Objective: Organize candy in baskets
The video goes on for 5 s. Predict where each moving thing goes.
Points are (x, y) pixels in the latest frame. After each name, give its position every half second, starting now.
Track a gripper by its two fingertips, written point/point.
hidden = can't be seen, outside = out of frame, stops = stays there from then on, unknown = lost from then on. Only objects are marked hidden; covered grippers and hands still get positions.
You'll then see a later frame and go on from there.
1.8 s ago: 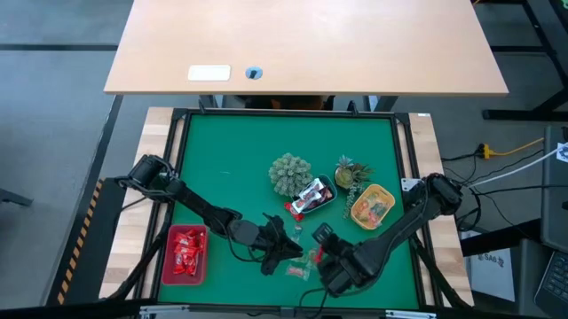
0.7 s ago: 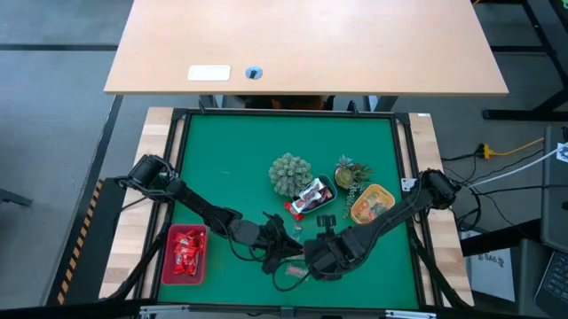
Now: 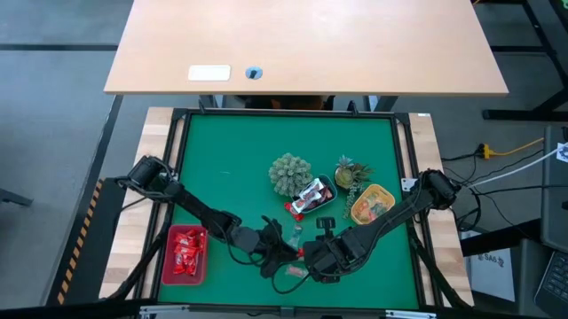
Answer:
red wrapped candy: (307, 253) (306, 253) (303, 253) (302, 253) (301, 253) (301, 253) (299, 252) (297, 252) (297, 252) (287, 261) (245, 271)
robot's left gripper: (297, 255)/(297, 259) (296, 255)/(297, 260) (297, 254)/(297, 258) (297, 254)/(297, 258) (296, 253)/(296, 257) (296, 251)/(297, 255) (296, 250)/(297, 255) (296, 250)/(297, 254) (296, 252)/(297, 254) (294, 260)/(293, 262) (247, 268)/(247, 270)
robot's right gripper: (316, 249)/(316, 246) (315, 251)/(315, 248) (311, 251)/(311, 248) (312, 256)/(312, 253) (312, 256)/(312, 253) (314, 259)/(314, 256) (313, 260)/(313, 257) (310, 258)/(310, 255) (310, 258)/(310, 255) (324, 261)/(323, 250) (332, 258)/(330, 247)

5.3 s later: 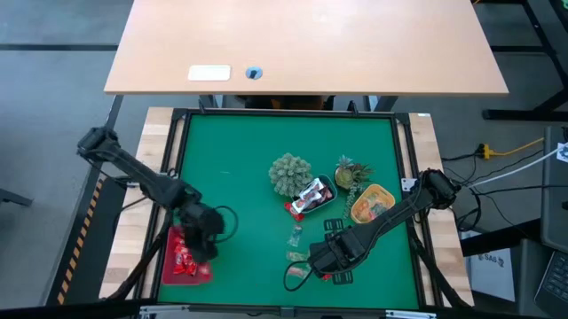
red wrapped candy: (203, 268) (189, 260) stops
red wrapped candy: (330, 272) (330, 272) hidden (329, 270) hidden hidden (320, 261) hidden hidden hidden hidden
robot's left gripper: (203, 263)/(204, 265) (174, 248)/(177, 252) (194, 238)/(201, 245) (213, 231)/(219, 236) (215, 228)/(221, 234) (246, 226)/(249, 234) (267, 241)/(268, 254) (272, 247)/(273, 259) stops
robot's right gripper: (332, 258)/(330, 247) (332, 258)/(330, 247) (341, 270)/(336, 259) (340, 269)/(334, 259) (338, 267)/(334, 261) (338, 264)/(337, 263) (321, 258)/(320, 256) (322, 259)/(321, 257) (340, 251)/(335, 239) (342, 247)/(337, 234) (341, 247)/(340, 244)

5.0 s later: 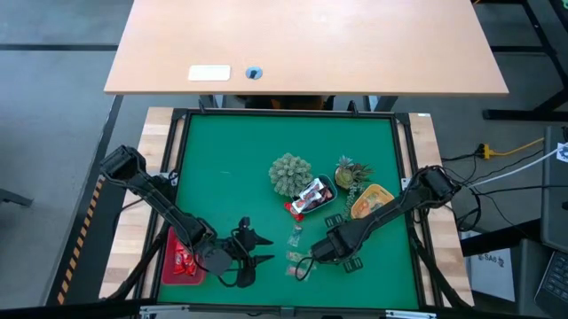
red wrapped candy: hidden hidden (296, 253) (291, 248) (287, 243) (282, 238) (266, 254) (249, 269) (236, 281) hidden hidden
robot's left gripper: (273, 244)/(275, 256) (274, 243)/(276, 255) (277, 239)/(279, 250) (278, 240)/(280, 251) (278, 243)/(281, 251) (282, 234)/(286, 241) (283, 238)/(285, 240) (282, 241)/(283, 243) (224, 283)/(224, 285) (186, 269)/(188, 271) (193, 258)/(197, 265)
robot's right gripper: (341, 247)/(340, 244) (329, 252)/(328, 249) (301, 247)/(301, 244) (287, 239)/(287, 236) (287, 240)/(288, 237) (288, 240)/(288, 237) (288, 240)/(288, 237) (290, 250)/(290, 238) (299, 259)/(298, 245) stops

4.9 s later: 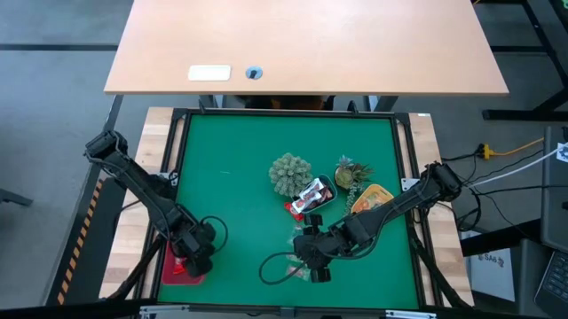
orange candy in clear wrapper: hidden hidden (311, 259) (311, 259) (317, 257) (323, 255) hidden hidden hidden hidden hidden
robot's left gripper: (190, 260)/(194, 266) (204, 255)/(209, 263) (208, 254)/(213, 262) (209, 253)/(214, 261) (227, 253)/(232, 260) (251, 239)/(254, 247) (265, 228)/(268, 237) (290, 242)/(291, 253) (289, 246)/(290, 257) (289, 248)/(290, 258) (295, 254)/(295, 264)
robot's right gripper: (301, 258)/(299, 244) (311, 257)/(308, 244) (311, 257)/(307, 245) (314, 259)/(309, 249) (314, 254)/(314, 253) (338, 243)/(337, 242) (373, 209)/(373, 208) (371, 209)/(371, 204) (367, 214)/(367, 203) (359, 218)/(359, 208) (357, 220)/(357, 209)

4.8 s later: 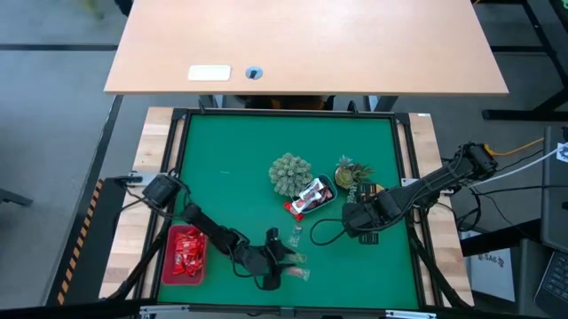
yellowish candy in clear wrapper: (296, 257) (296, 256) (296, 255) (303, 254) (312, 250) (314, 249) (315, 248) (324, 246) (334, 244) hidden hidden
robot's left gripper: (295, 255)/(295, 265) (294, 252)/(294, 262) (295, 255)/(295, 257) (301, 254)/(301, 255) (310, 248)/(310, 249) (314, 247)/(314, 248) (314, 247)/(314, 247) (313, 247)/(314, 250) stops
robot's right gripper: (358, 220)/(358, 209) (353, 222)/(353, 211) (332, 237)/(332, 226) (320, 247)/(319, 236) (319, 255)/(317, 243) (323, 251)/(321, 240) (322, 248)/(321, 244) (323, 247)/(323, 247) (344, 239)/(344, 238) (369, 231)/(369, 231) (369, 214)/(369, 214)

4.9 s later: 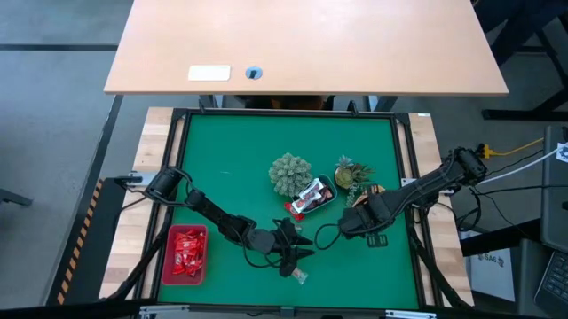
robot's left gripper: (313, 244)/(314, 253) (311, 244)/(313, 252) (308, 244)/(310, 252) (301, 246)/(303, 254) (296, 232)/(299, 240) (289, 233)/(292, 241) (291, 234)/(294, 242) (294, 236)/(297, 243) (294, 235)/(296, 238) (295, 237)/(295, 237) (299, 242)/(299, 242)
robot's right gripper: (369, 217)/(369, 217) (373, 213)/(372, 208) (366, 220)/(364, 210) (360, 223)/(359, 213) (360, 223)/(358, 213) (356, 225)/(355, 215) (354, 226)/(353, 216) (343, 232)/(342, 222) (334, 236)/(332, 226) (334, 236)/(332, 226) (329, 238)/(327, 228)

